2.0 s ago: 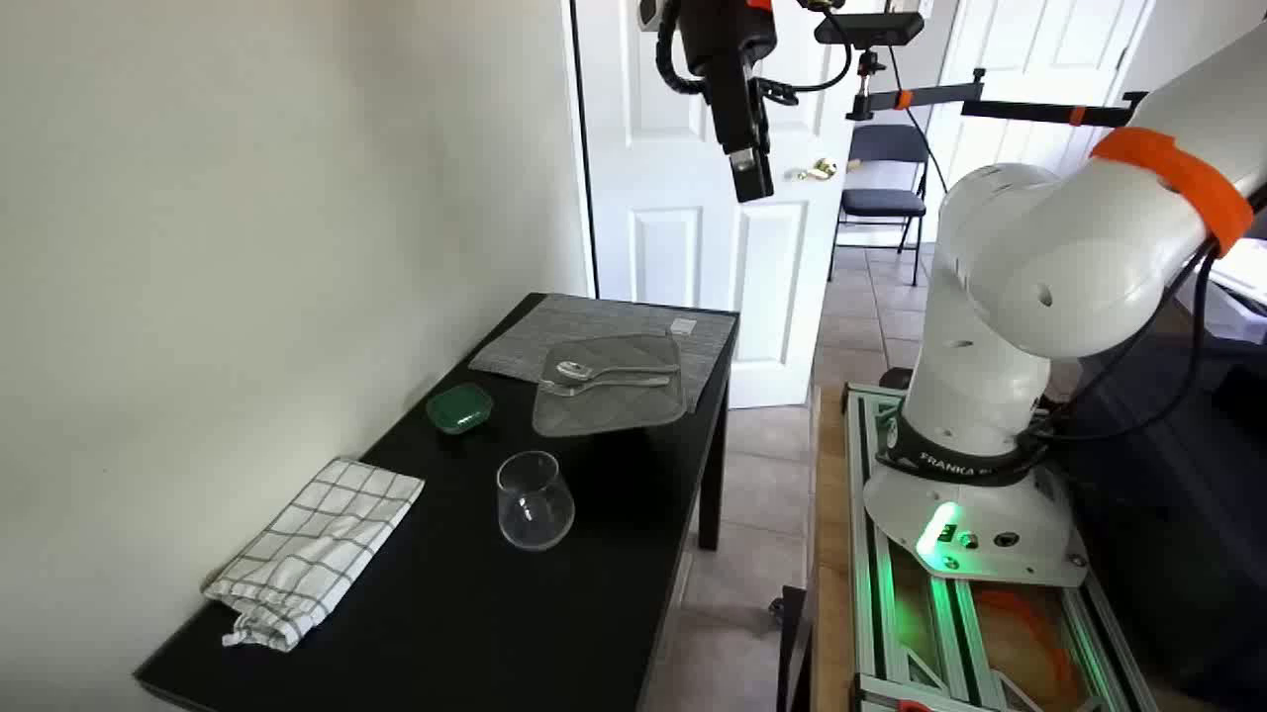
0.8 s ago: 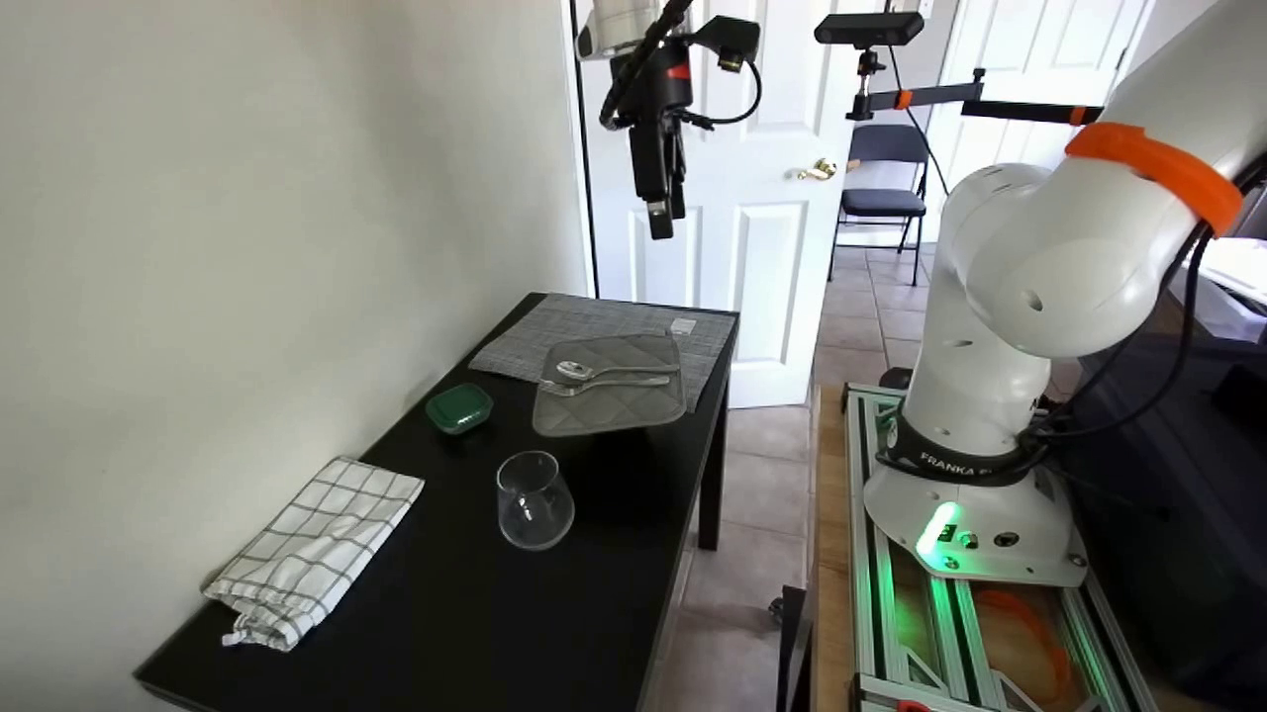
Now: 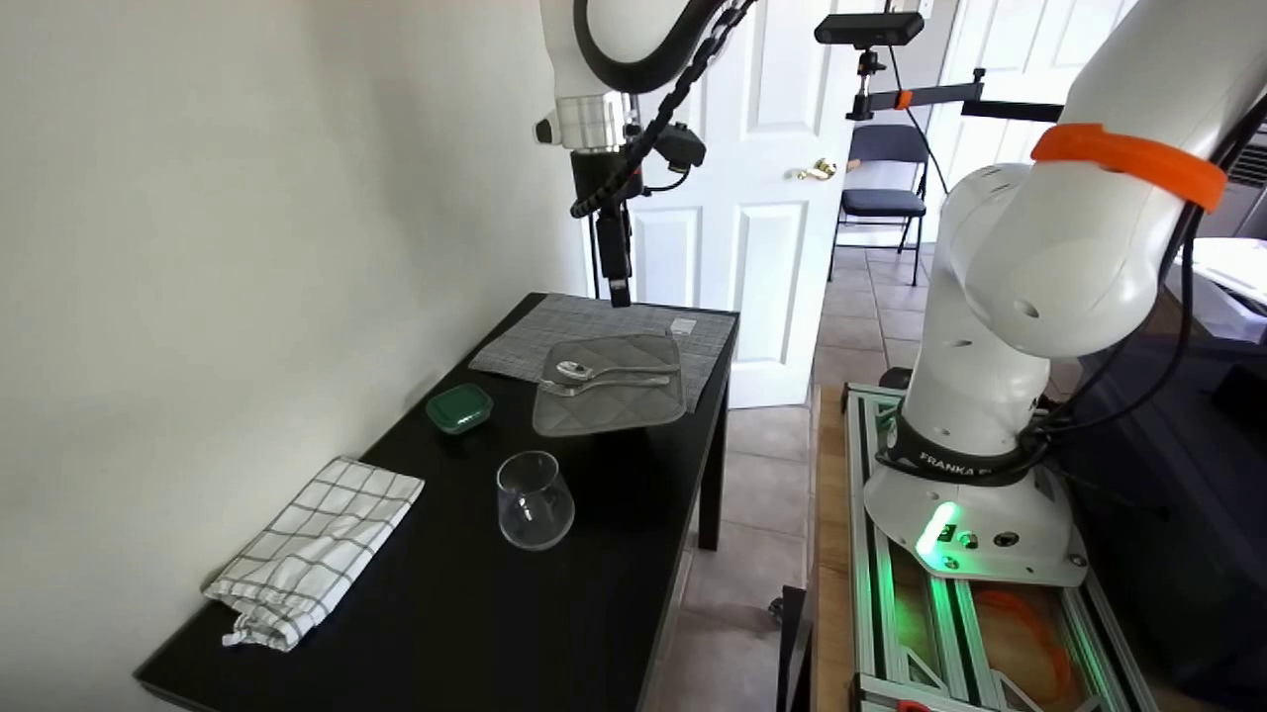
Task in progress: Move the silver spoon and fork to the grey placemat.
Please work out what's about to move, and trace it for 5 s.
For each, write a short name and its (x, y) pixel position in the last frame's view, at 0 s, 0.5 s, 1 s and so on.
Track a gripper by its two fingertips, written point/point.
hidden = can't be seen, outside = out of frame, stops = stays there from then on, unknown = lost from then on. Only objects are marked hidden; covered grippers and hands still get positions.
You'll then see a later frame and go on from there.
gripper: (624, 277)/(623, 305) (625, 307)/(624, 336) (629, 323)/(628, 353) (626, 331)/(625, 362) (624, 339)/(623, 371) (612, 353)/(611, 385) (611, 372)/(610, 394) stops

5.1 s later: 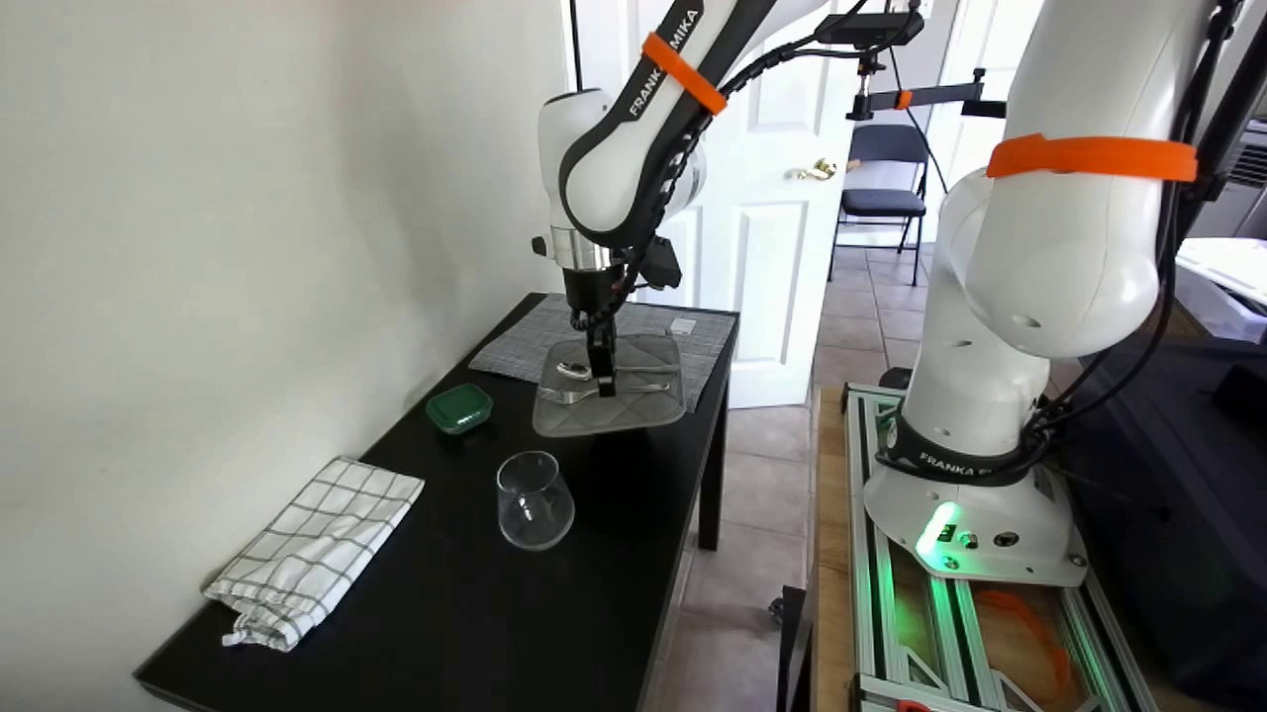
silver fork: (600, 390) (600, 390) (599, 389) (594, 383) (593, 366) (617, 337) (642, 308) (655, 303) (655, 325) (655, 339) (655, 347)
gripper: (609, 377)/(609, 395) (610, 382)/(611, 397) (608, 386)/(608, 393) (606, 387)/(606, 390) (584, 362)/(584, 364) (597, 296)/(596, 298) (651, 280)/(650, 282) (664, 308)/(663, 309) (660, 325)/(660, 327) (660, 338)/(659, 339) (659, 346)/(658, 349)

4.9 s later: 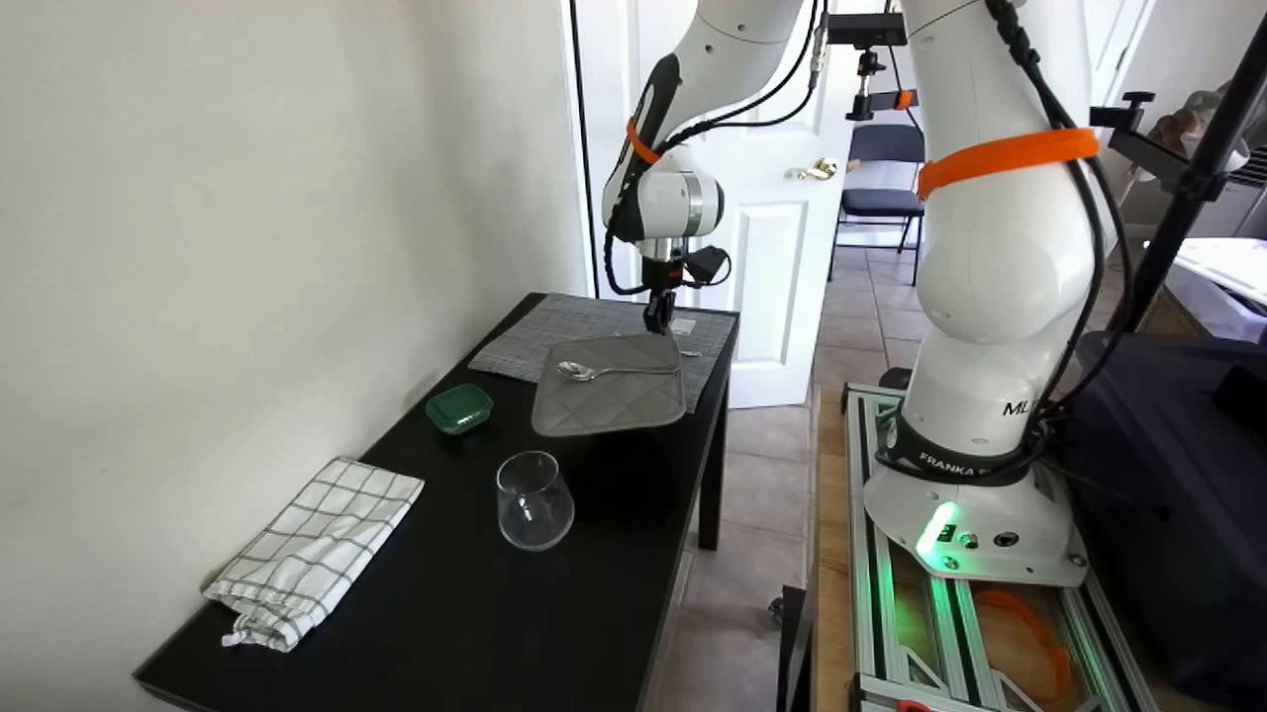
gripper: (659, 346)/(658, 347) (649, 330)/(642, 342) (625, 279)/(612, 298) (606, 289)/(595, 308) (609, 326)/(607, 351) (625, 335)/(630, 361) (626, 339)/(631, 366) (615, 347)/(620, 373) (615, 361)/(617, 375) (616, 368)/(616, 370) (612, 357)/(612, 359)

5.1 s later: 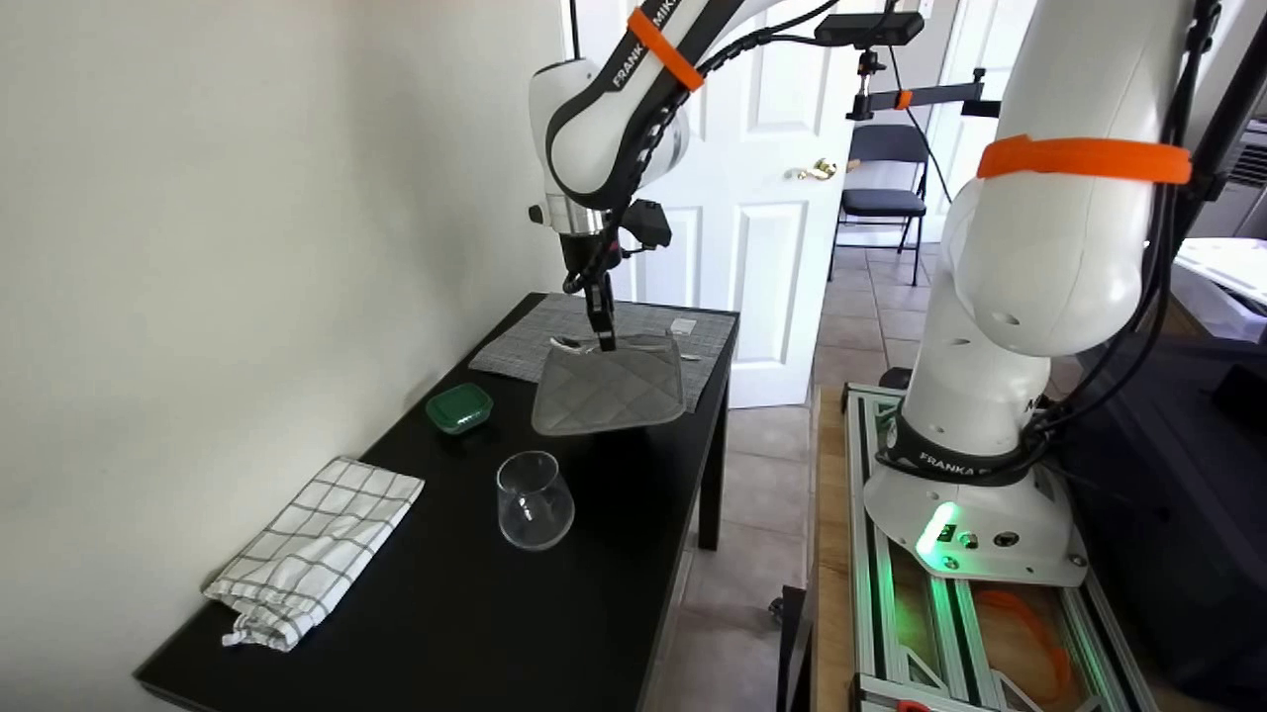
silver spoon: (606, 346) (626, 300) (653, 290) (679, 283) (674, 289) (669, 295) (666, 307) (662, 318) (659, 328) stops
gripper: (609, 347)/(609, 349) (627, 297)/(627, 299) (670, 279)/(669, 281) (679, 283)/(678, 284) (672, 292)/(670, 293) (669, 294)/(667, 296) (665, 313)/(664, 314) (663, 323)/(662, 324) (661, 328)/(660, 330) stops

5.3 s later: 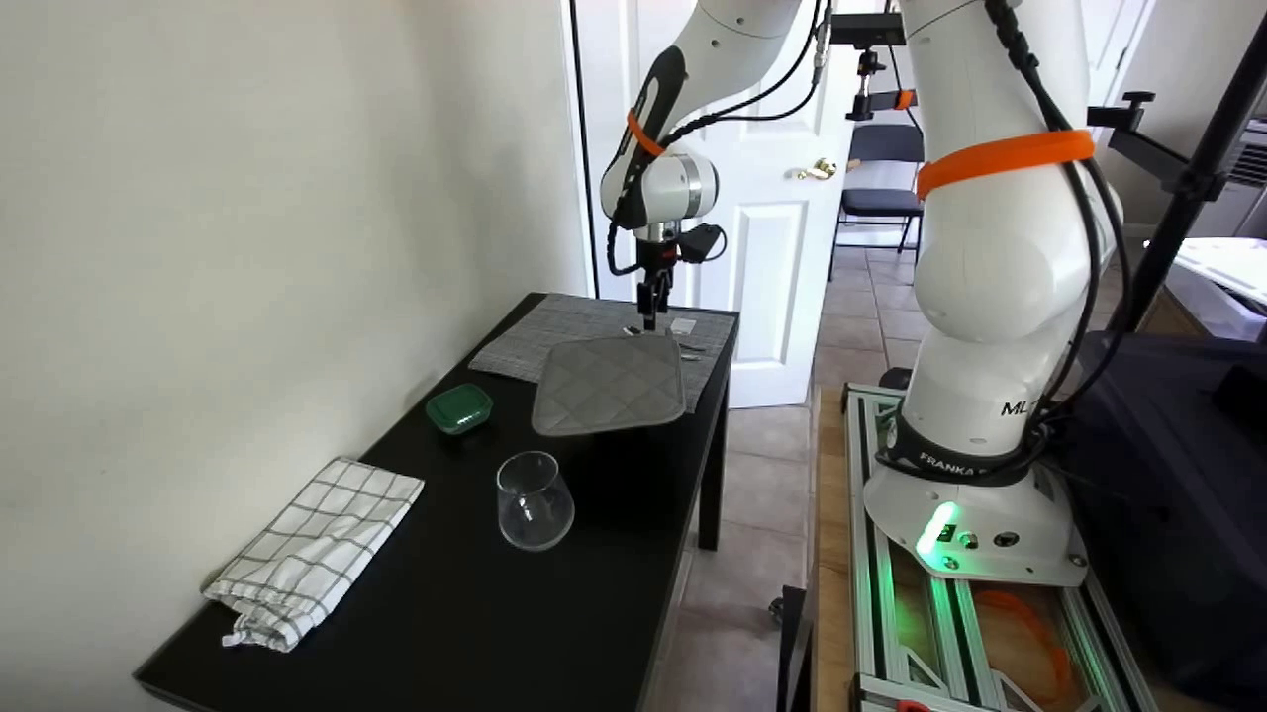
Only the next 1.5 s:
gripper: (662, 312)/(651, 328) (653, 256)/(639, 276) (651, 225)/(634, 243) (654, 215)/(633, 233)

